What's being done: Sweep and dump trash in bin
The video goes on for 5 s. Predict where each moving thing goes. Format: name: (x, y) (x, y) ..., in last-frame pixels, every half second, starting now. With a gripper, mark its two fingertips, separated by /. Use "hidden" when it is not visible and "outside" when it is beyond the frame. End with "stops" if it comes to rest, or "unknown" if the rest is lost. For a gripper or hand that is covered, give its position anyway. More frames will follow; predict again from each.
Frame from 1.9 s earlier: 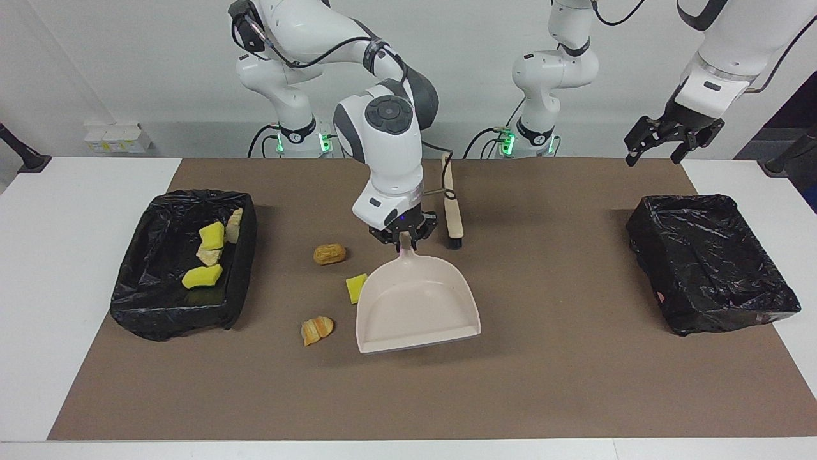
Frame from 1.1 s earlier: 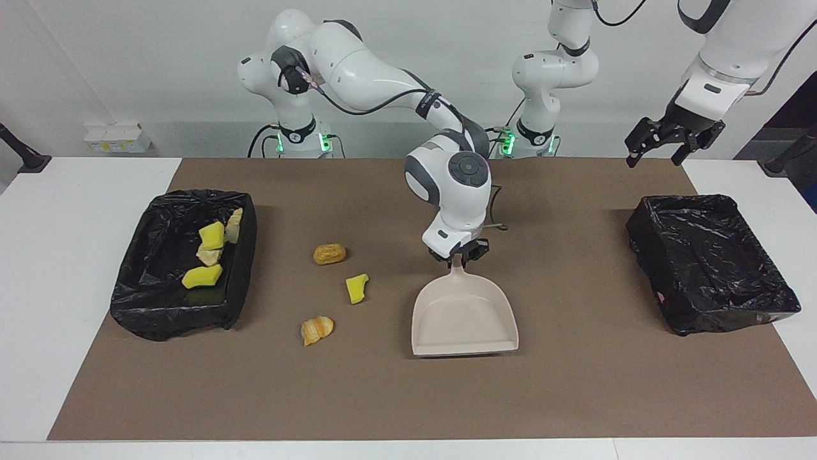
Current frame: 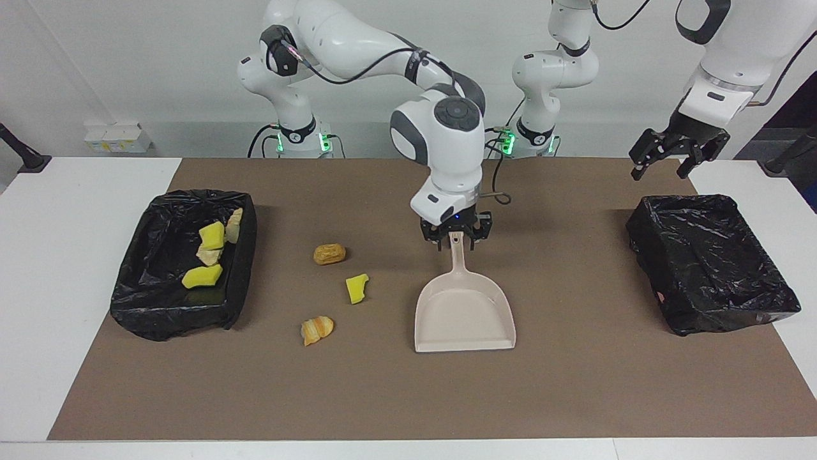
beige dustpan: (465, 308) (465, 308) (465, 308) (465, 308) (465, 308) (484, 309) (536, 311) (571, 312) (579, 310) (582, 309) (574, 313)
robot's left gripper: (640, 188)/(683, 186) (602, 241)/(645, 242) (480, 257)/(520, 259) (447, 257)/(483, 261) (439, 251)/(474, 256) (455, 256)/(467, 256) (515, 260)/(527, 261) (584, 247)/(597, 250) (601, 248)/(614, 254) (600, 248)/(613, 254) (593, 251)/(605, 257)
robot's right gripper: (418, 232)/(454, 232) (345, 178)/(388, 183) (300, 164)/(341, 170) (285, 170)/(327, 176) (285, 172)/(326, 177) (287, 175)/(328, 180) (315, 173)/(347, 175) (384, 159)/(413, 161) (428, 166)/(453, 166) (440, 181)/(463, 181) (443, 180)/(459, 180)

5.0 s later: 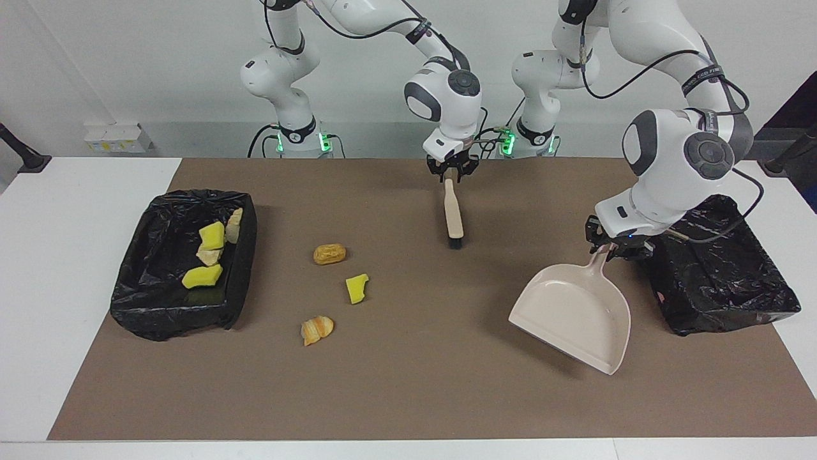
beige dustpan: (573, 313) (551, 296) (543, 286) (531, 283) (503, 276) (472, 268) (444, 262) (432, 260) stops
beige hand brush: (452, 207) (451, 206) (438, 219) (424, 225) (391, 238) (354, 246) (321, 249) (310, 247) (327, 253) (375, 253) (400, 237)
yellow sponge piece: (356, 287) (356, 287) (356, 287) (356, 287) (356, 287) (356, 287) (356, 287) (356, 287) (362, 288) (387, 288) (397, 278)
brown bread roll: (329, 253) (329, 253) (329, 253) (329, 253) (329, 253) (329, 253) (327, 252) (321, 254) (332, 256) (355, 251) (358, 239)
robot's left gripper: (592, 250)/(605, 257) (589, 246)/(599, 255) (589, 245)/(598, 255) (569, 249)/(577, 259) (548, 242)/(554, 252) (511, 234)/(517, 243) (483, 228)/(489, 236) (477, 226)/(483, 234) stops
robot's right gripper: (444, 180)/(458, 180) (446, 178)/(455, 178) (439, 190)/(447, 191) (430, 193)/(438, 194) (405, 204)/(414, 206) (360, 208)/(368, 211) (328, 210)/(337, 213) (320, 210)/(329, 213) (343, 219)/(352, 221) (389, 215)/(398, 215) (413, 194)/(421, 194)

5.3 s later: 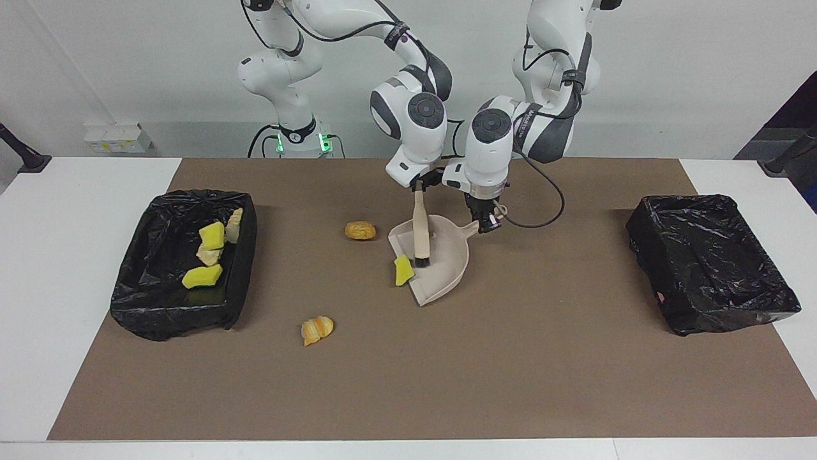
beige hand brush: (420, 224) (372, 216) (340, 216) (357, 218) (400, 212) (402, 212) (346, 242) (286, 296) (291, 309) (314, 309) (359, 292)
yellow sponge piece: (403, 270) (423, 258) (435, 249) (437, 246) (442, 252) (448, 263) (448, 265) (449, 268) (453, 270) stops
brown bread roll: (360, 230) (360, 233) (360, 235) (375, 234) (418, 236) (451, 243) stops
striped croissant piece: (317, 330) (317, 330) (317, 330) (317, 330) (317, 330) (317, 330) (317, 330) (317, 330) (323, 325) (338, 314) (379, 297)
robot's right gripper: (414, 170)/(423, 170) (366, 166)/(374, 166) (329, 182)/(337, 183) (354, 190)/(363, 191) (406, 184)/(415, 183) (398, 180)/(406, 180) (330, 216)/(339, 215) (258, 267)/(269, 265) (261, 286)/(271, 283) (306, 267)/(315, 264) (352, 251)/(361, 248)

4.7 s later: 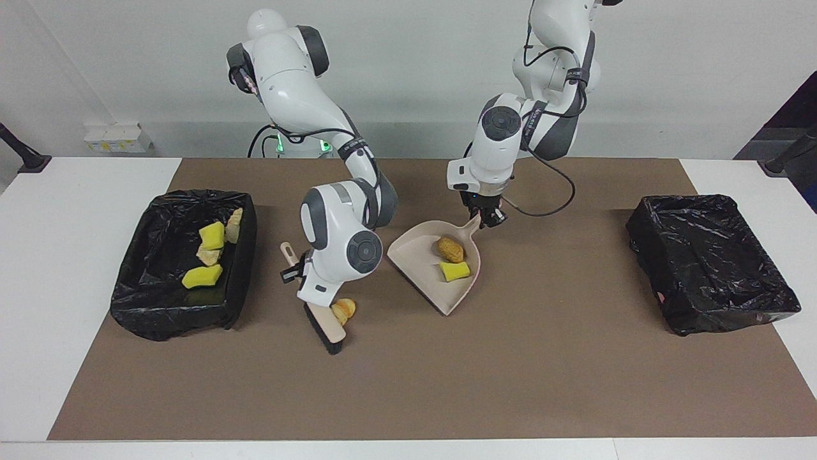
beige dustpan: (437, 261) (437, 261) (437, 261) (437, 261) (493, 278) (624, 269) (701, 251) (757, 232) (762, 225) (763, 218) (757, 216)
beige hand brush: (318, 308) (384, 283) (407, 261) (406, 248) (399, 226) (438, 202) (445, 197) (444, 199) stops
yellow sponge piece: (456, 271) (456, 271) (461, 271) (461, 271) (519, 286) (648, 276) (727, 257) (790, 239) (778, 237) (761, 236) (748, 236)
brown bread roll: (451, 249) (451, 249) (452, 247) (452, 247) (504, 261) (623, 251) (699, 232) (764, 215) (724, 216) (677, 220) (674, 221)
striped croissant piece: (341, 312) (402, 289) (436, 266) (437, 266) (492, 284) (618, 277) (694, 259) (753, 238) (717, 240) (674, 244) (670, 244)
robot's left gripper: (473, 219)/(482, 226) (473, 219)/(482, 226) (473, 219)/(482, 226) (479, 221)/(487, 228) (543, 228)/(555, 234) (626, 216)/(639, 221) (729, 185)/(744, 190) (797, 175)/(814, 180) (805, 174)/outside outside outside
robot's right gripper: (326, 261)/(335, 258) (363, 246)/(372, 243) (381, 220)/(389, 216) (367, 204)/(376, 201) (403, 183)/(411, 183) (437, 166)/(446, 167) (441, 163)/(449, 164) (439, 167)/(447, 167) stops

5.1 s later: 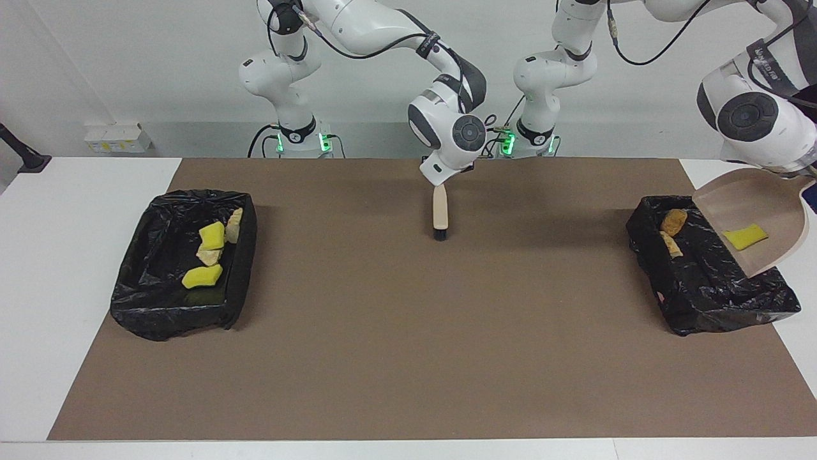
beige dustpan: (756, 216) (752, 213) (746, 213) (735, 213) (737, 212) (745, 211) (749, 211) (737, 215) (695, 229) (646, 250) (586, 273)
yellow sponge piece: (746, 236) (740, 234) (732, 232) (714, 233) (715, 232) (720, 229) (721, 239) (721, 257) hidden (720, 257) (720, 257)
robot's left gripper: (816, 164)/outside (808, 159)/outside (799, 156)/(810, 167) (769, 162)/(779, 173) (784, 155)/(795, 166) (784, 156)/(794, 167) (793, 154)/(803, 165) (789, 153)/(801, 164) (730, 178)/(743, 187) (646, 202)/(661, 207) (532, 224)/(546, 225)
robot's right gripper: (436, 171)/(450, 172) (407, 152)/(429, 156) (306, 145)/(342, 155) (243, 145)/(287, 151) (217, 148)/(264, 151) stops

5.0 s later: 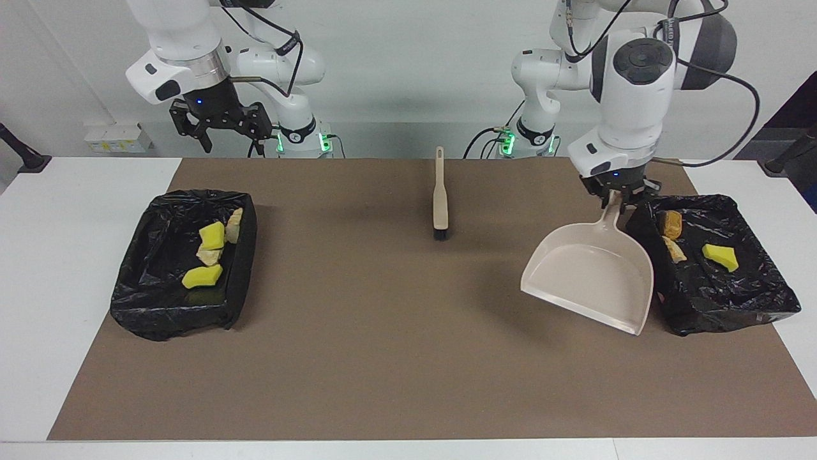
beige dustpan: (592, 271) (476, 311) (434, 304) (427, 302) stops
robot's left gripper: (538, 221)/(552, 223) (455, 252)/(468, 253) (433, 247)/(444, 249) (428, 247)/(440, 249) (440, 249)/(475, 251) (526, 256)/(563, 255) (576, 237)/(613, 235) (605, 221)/(643, 220) (634, 194)/(672, 194) (653, 161)/(696, 162) (627, 158)/(669, 158)

